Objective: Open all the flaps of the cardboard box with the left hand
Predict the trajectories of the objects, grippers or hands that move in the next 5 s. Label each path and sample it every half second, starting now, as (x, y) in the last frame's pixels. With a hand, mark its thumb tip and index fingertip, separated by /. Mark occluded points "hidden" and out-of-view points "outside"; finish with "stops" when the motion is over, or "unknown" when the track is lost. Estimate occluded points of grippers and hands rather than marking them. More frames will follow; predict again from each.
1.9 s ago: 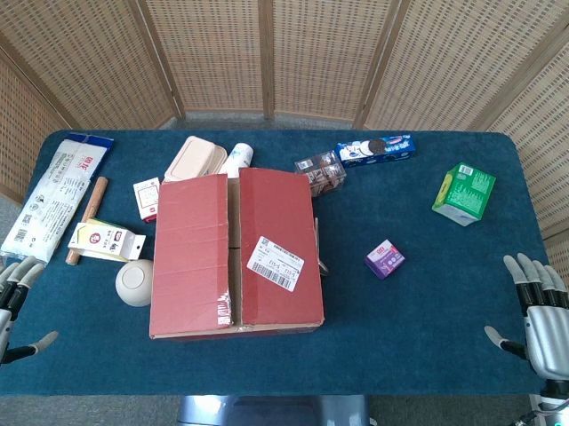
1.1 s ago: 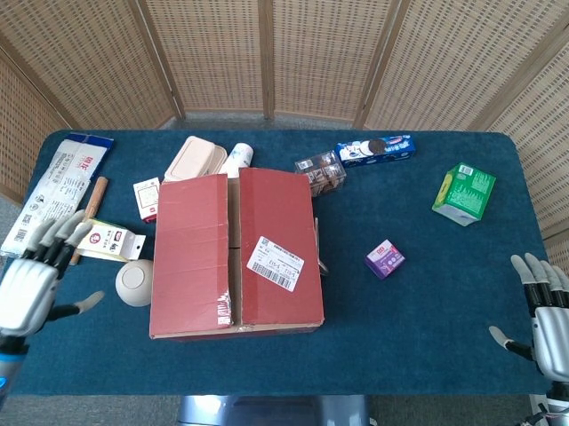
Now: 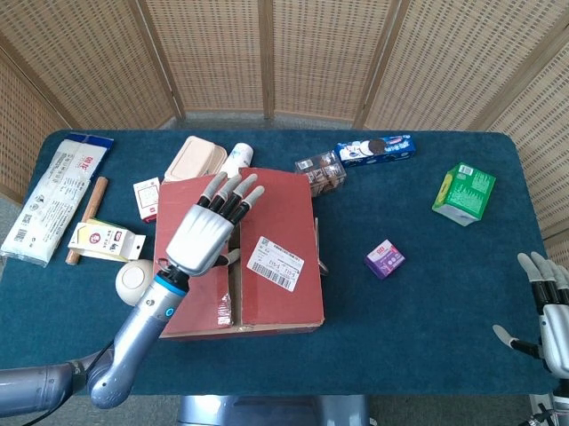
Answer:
red cardboard box: (236, 254) (236, 252) (245, 256) (252, 256) (257, 256) (259, 256) (259, 256) (259, 254) (230, 256) (221, 257) (223, 257)
left robot hand: (242, 251)/(263, 188) (252, 249)/(291, 182) (318, 230)/(358, 163) (349, 236)/(391, 176) (320, 245)/(360, 189) (269, 252)/(306, 201) (228, 248)/(269, 190) (183, 235)/(225, 170) (128, 240)/(153, 168) (114, 246)/(130, 174) (148, 256)/(166, 191)
right robot hand: (494, 326)/(519, 255) (494, 326)/(520, 255) (497, 324)/(525, 253) (498, 323)/(524, 251) (496, 324)/(521, 252) (494, 324)/(520, 252) (493, 324)/(519, 252) (491, 326)/(516, 253) (486, 328)/(509, 256) (483, 330)/(505, 258) (484, 331)/(505, 258)

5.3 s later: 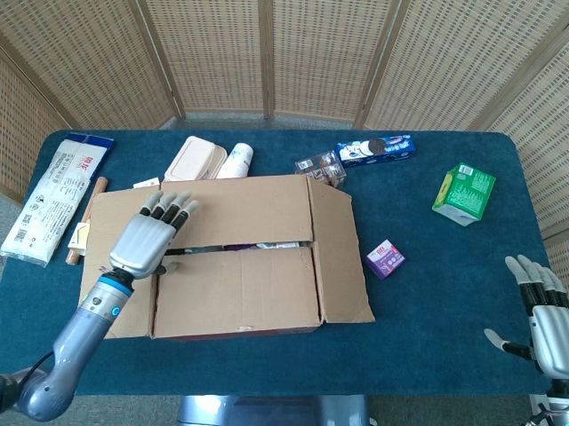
red cardboard box: (223, 257) (223, 257) (223, 257) (223, 255) (223, 243) (223, 235) (223, 243) stops
left robot hand: (177, 264)/(197, 202) (195, 250)/(212, 191) (202, 239)/(222, 175) (198, 208)/(223, 137) (215, 163)/(236, 91) (229, 140)/(247, 68) (230, 177)/(249, 111) (231, 228)/(239, 181) (247, 245)/(235, 224) (254, 252)/(239, 235) (258, 252)/(237, 241)
right robot hand: (485, 330)/(507, 257) (485, 330)/(508, 257) (484, 332)/(505, 259) (484, 333)/(504, 260) (489, 328)/(511, 257) (494, 324)/(518, 255) (491, 325)/(513, 255) (488, 327)/(509, 256) stops

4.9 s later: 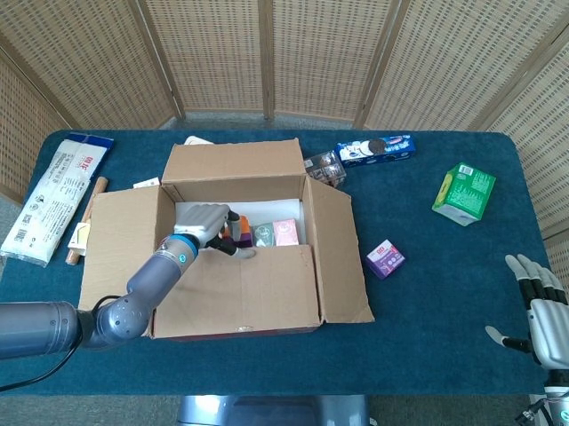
red cardboard box: (223, 242) (223, 242) (223, 242) (223, 242) (223, 242) (223, 242) (223, 245) (224, 261) (225, 278) stops
left robot hand: (255, 253)/(236, 240) (268, 250)/(241, 246) (274, 258)/(251, 248) (269, 255)/(252, 249) (258, 249)/(247, 253) (260, 258)/(251, 273) (272, 293)/(265, 313) (277, 311)/(272, 324) (263, 294)/(257, 289) (193, 240)/(196, 192) (101, 237)/(97, 176)
right robot hand: (486, 328)/(507, 256) (485, 328)/(506, 256) (485, 328)/(505, 257) (482, 330)/(501, 258) (480, 331)/(498, 259) (478, 332)/(495, 261) (477, 333)/(493, 261) (478, 333)/(494, 261) (477, 333)/(493, 262) (473, 335)/(487, 263) (474, 335)/(487, 263)

